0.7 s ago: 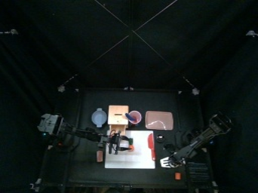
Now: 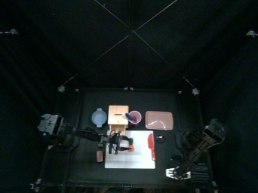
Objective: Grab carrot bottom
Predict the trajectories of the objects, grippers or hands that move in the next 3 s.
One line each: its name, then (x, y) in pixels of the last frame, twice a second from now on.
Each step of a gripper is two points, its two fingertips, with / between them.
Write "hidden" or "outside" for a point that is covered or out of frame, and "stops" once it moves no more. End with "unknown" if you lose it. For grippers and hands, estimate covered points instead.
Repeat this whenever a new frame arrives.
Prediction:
right gripper: (171, 172)/(183, 174) (171, 172)/(181, 174) (172, 171)/(182, 175) (172, 171)/(182, 175) (173, 170)/(182, 175) (172, 170)/(180, 174) (171, 171)/(177, 173)

